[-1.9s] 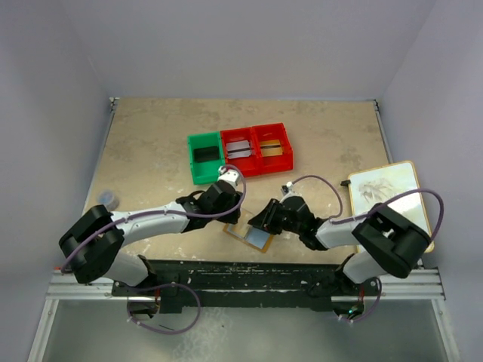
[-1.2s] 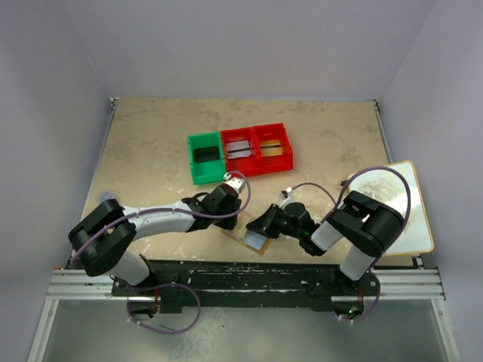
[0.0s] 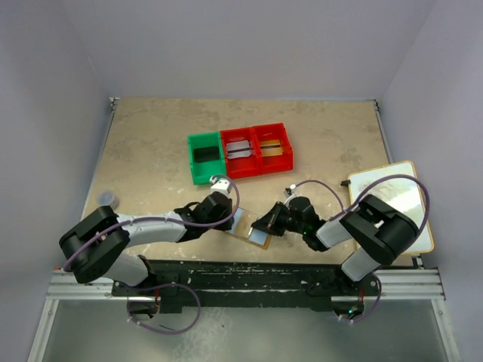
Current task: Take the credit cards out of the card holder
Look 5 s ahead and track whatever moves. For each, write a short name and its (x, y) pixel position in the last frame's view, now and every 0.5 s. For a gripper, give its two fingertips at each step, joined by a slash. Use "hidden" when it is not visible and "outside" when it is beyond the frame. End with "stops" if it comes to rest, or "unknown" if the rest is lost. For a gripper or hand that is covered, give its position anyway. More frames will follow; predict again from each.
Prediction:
left gripper: (227, 229)/(230, 217) (224, 230)/(227, 216) (240, 229)/(246, 218) (236, 229)/(241, 218) (235, 230)/(239, 219) stops
right gripper: (251, 225)/(253, 227) (254, 219)/(256, 221) (253, 219)/(255, 222) (251, 220)/(254, 222) (251, 220)/(253, 223) (252, 220)/(254, 223) (256, 218)/(258, 220) (255, 218)/(258, 221) (253, 216)/(256, 220) stops

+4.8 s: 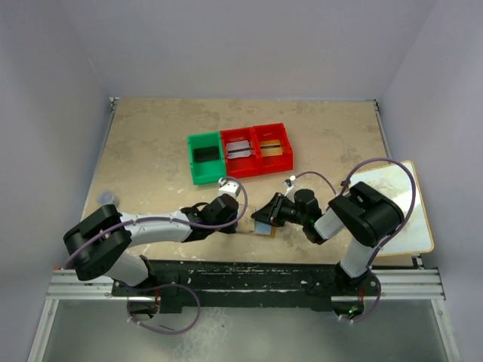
gold credit card: (248, 219) (247, 219) (253, 219) (256, 218) (256, 216) (257, 213) (265, 194) (275, 166) (275, 150) (271, 148) (271, 149)
left gripper: (233, 232)/(236, 220) (233, 232)/(236, 220) (231, 230)/(235, 218) (237, 231)/(241, 219) (243, 231)/(247, 219) (243, 231)/(246, 219) (228, 230)/(234, 218) (207, 227)/(217, 215) (189, 208)/(204, 195) (177, 191)/(200, 182) (169, 187)/(201, 186)
right gripper: (251, 216)/(254, 219) (249, 218)/(251, 220) (256, 217)/(258, 219) (260, 217)/(262, 219) (258, 215)/(259, 217) (259, 211)/(260, 213) (267, 194)/(269, 196) (277, 170)/(280, 171) (277, 150)/(279, 152) (271, 143)/(273, 146) (268, 145)/(271, 148)

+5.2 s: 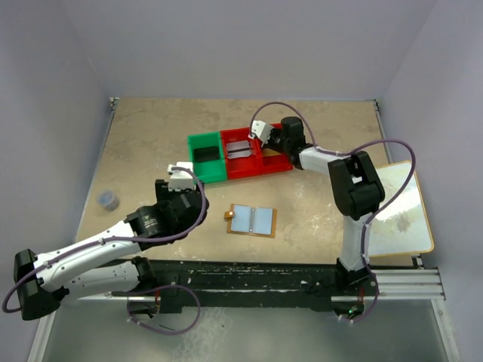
left gripper: (165, 186)/(201, 188) (162, 184)/(200, 187) (154, 183)/(194, 183) (149, 183)/(191, 180) (155, 183)/(197, 182) (157, 182)/(199, 182) (155, 182)/(197, 181) (157, 182)/(200, 181) stops
right gripper: (267, 146)/(269, 149) (266, 148)/(268, 152) (267, 144)/(273, 151) (270, 157)/(280, 167) (268, 195)/(279, 203) (265, 212)/(274, 218) (264, 212)/(273, 218) (261, 215)/(271, 220) (260, 215)/(269, 220) (257, 213)/(265, 217) (251, 209)/(260, 213)

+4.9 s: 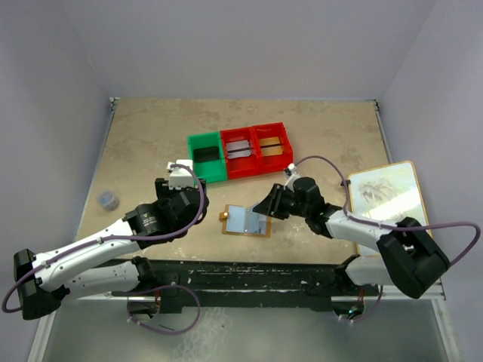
left gripper: (159, 182)/(202, 182) (160, 182)/(203, 182) (160, 182)/(203, 182) (161, 182)/(204, 183) (163, 182)/(206, 184) (156, 183)/(201, 183) (133, 186)/(176, 175) (166, 183)/(210, 177) (207, 189)/(240, 189) (229, 210)/(248, 207) (233, 227)/(247, 217)
right gripper: (253, 210)/(261, 213) (238, 207)/(248, 211) (234, 211)/(246, 214) (237, 213)/(247, 216) (238, 215)/(247, 218) (231, 220)/(241, 222) (224, 218)/(234, 220) (238, 227)/(247, 231) (255, 235)/(265, 241) (255, 230)/(266, 237) (253, 221)/(263, 228)

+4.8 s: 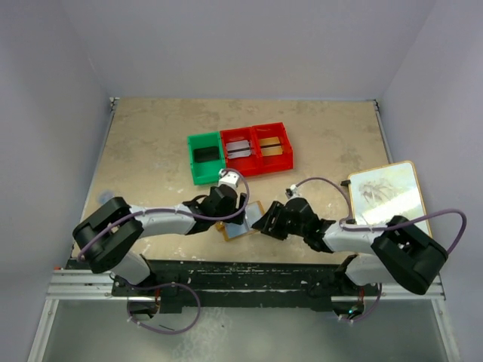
orange card holder with clear sleeves: (243, 221) (251, 222) (252, 228) (253, 229) (252, 229) (252, 229) (251, 229) (251, 230) (254, 230) stops
left gripper: (229, 219)/(244, 210) (241, 242)/(253, 232) (256, 261)/(268, 250) (236, 242)/(242, 228) (230, 230)/(236, 219) (233, 232)/(239, 220) (234, 234)/(240, 221) (233, 236)/(238, 224) (235, 240)/(240, 228) (239, 247)/(243, 234) (239, 247)/(242, 235)
right gripper: (252, 225)/(263, 233) (254, 211)/(262, 218) (251, 202)/(260, 212) (251, 206)/(263, 213) (244, 222)/(254, 229) (244, 225)/(253, 231) (245, 226)/(252, 231) (246, 227)/(251, 231) (248, 228)/(252, 231) stops

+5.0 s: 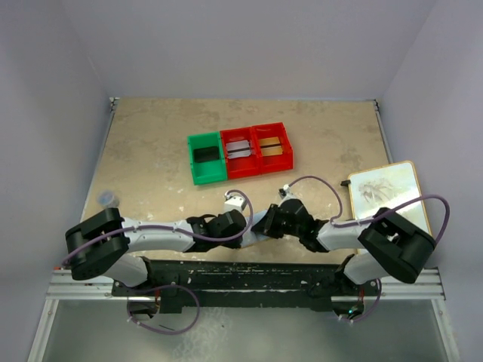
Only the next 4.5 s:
left gripper: (239, 247)/(242, 235) (236, 245)/(241, 234) (236, 244)/(240, 233) (234, 243)/(239, 232) (237, 233)/(243, 224) (236, 234)/(242, 225) (232, 235)/(237, 225) (230, 237)/(236, 226) (230, 239)/(235, 228) (230, 244)/(235, 233)

